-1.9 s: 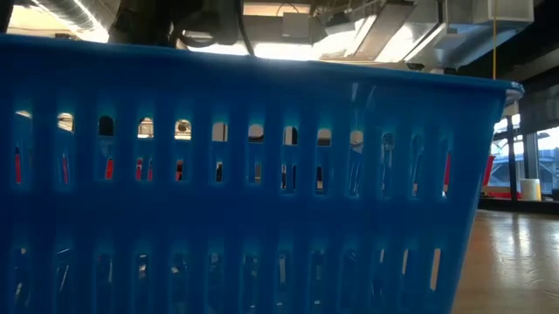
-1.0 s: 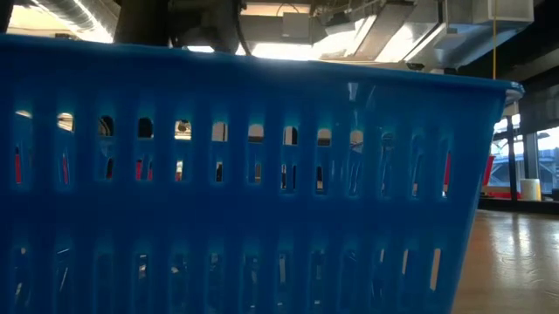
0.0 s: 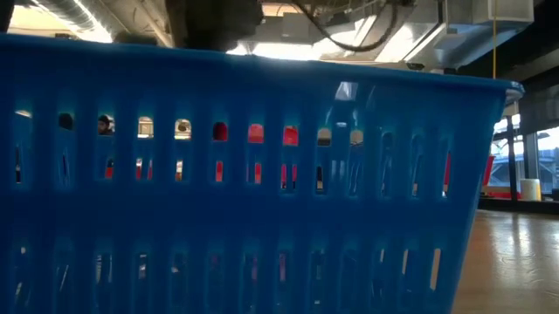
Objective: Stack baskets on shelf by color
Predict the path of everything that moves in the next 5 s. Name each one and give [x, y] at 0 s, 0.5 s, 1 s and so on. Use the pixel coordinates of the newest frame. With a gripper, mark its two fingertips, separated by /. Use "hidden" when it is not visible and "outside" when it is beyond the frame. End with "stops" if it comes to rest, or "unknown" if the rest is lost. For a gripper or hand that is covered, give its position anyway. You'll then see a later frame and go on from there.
red plastic basket: [258, 166] [276, 178] [295, 191] [310, 201] stops
left gripper: [214, 144]/[227, 144] [228, 155]/[243, 155] [242, 166]/[258, 166] [244, 161]/[266, 161] [205, 109]/[245, 109] outside outside outside outside outside outside
right gripper: outside outside outside outside outside [381, 58]/[419, 63] [358, 122]/[397, 126] [341, 153]/[380, 157] [326, 160]/[358, 164] [328, 161]/[349, 166] [328, 164]/[345, 167]

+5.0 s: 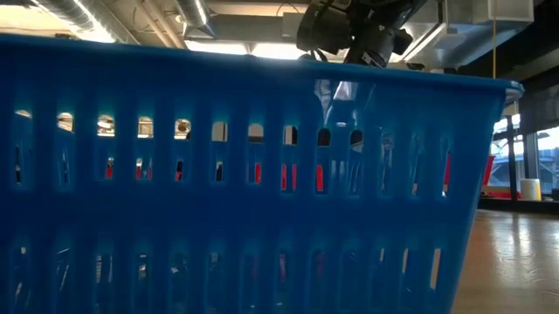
red plastic basket: [310, 201] [310, 201] [310, 161] [396, 89] [470, 98] hidden hidden hidden hidden hidden hidden
right gripper: [328, 164]/[345, 167] [325, 174]/[336, 176] [336, 140]/[348, 141] [402, 74]/[413, 75] [465, 92]/[475, 92] [463, 126]/[473, 126] [459, 135]/[469, 135] [459, 139]/[469, 139] [459, 143]/[469, 143] [459, 147]/[469, 147] [452, 147]/[466, 147]

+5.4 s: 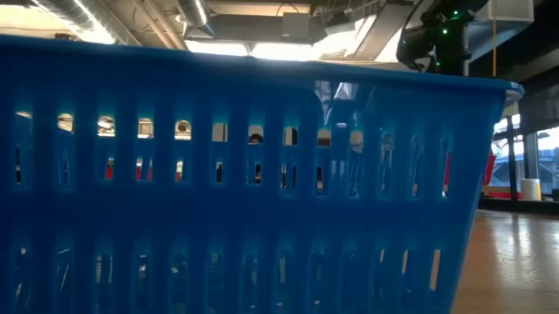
red plastic basket: [456, 162] [454, 166] [454, 166] [453, 166] [449, 167] [442, 169] stops
right gripper: [444, 147]/[463, 147] [437, 153]/[461, 153] [432, 159]/[457, 159] [432, 161]/[455, 161] [429, 163]/[451, 163] [425, 165]/[446, 165] [421, 158]/[443, 158] [422, 150]/[444, 150] [427, 154]/[449, 154] [424, 150]/[445, 150] [420, 146]/[442, 146]

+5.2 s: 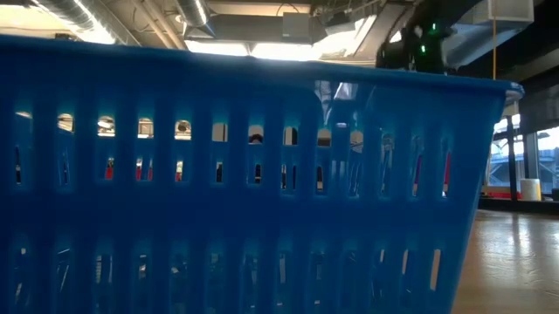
left gripper: outside [138, 22]/[196, 38] outside outside outside outside outside outside outside [80, 178]/[97, 178] [195, 171]/[209, 171]
right gripper: [419, 144]/[441, 144] [402, 60]/[444, 40] [409, 10]/[431, 19] outside outside outside outside outside outside outside outside

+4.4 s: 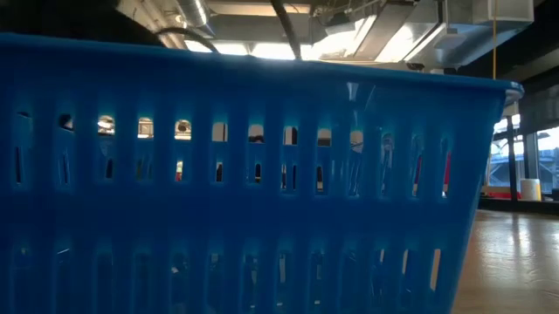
dark brown plastic basket: hidden [275, 190] [283, 186] [297, 179] [310, 172] [314, 169] [314, 178] [310, 197] stops
left gripper: [57, 179]/[74, 179] [172, 173]/[187, 173] [229, 167]/[242, 167] [246, 163]/[259, 163] [263, 158]/[276, 158] [266, 153]/[280, 153] [261, 154]/[286, 153] [248, 136]/[289, 133] [243, 77]/[272, 80] [240, 42]/[262, 48] outside
right gripper: outside outside outside outside outside outside outside outside outside [377, 36]/[400, 48] [338, 103]/[366, 111]

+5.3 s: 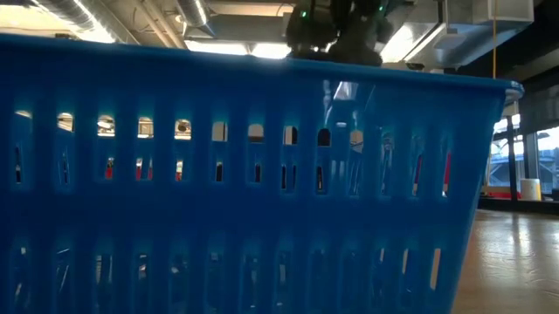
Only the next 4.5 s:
dark brown plastic basket: [310, 197] [310, 197] [308, 181] [308, 107] [334, 75] [337, 116] [338, 143] [331, 147] [326, 151] [325, 152]
right gripper: [314, 144]/[345, 148] [315, 171]/[335, 173] [321, 159]/[332, 161] [337, 94]/[348, 95] [366, 59]/[376, 59] [360, 98]/[370, 99] [355, 124]/[365, 125] [347, 126]/[358, 129] [338, 128]/[355, 132] [328, 117]/[357, 123]

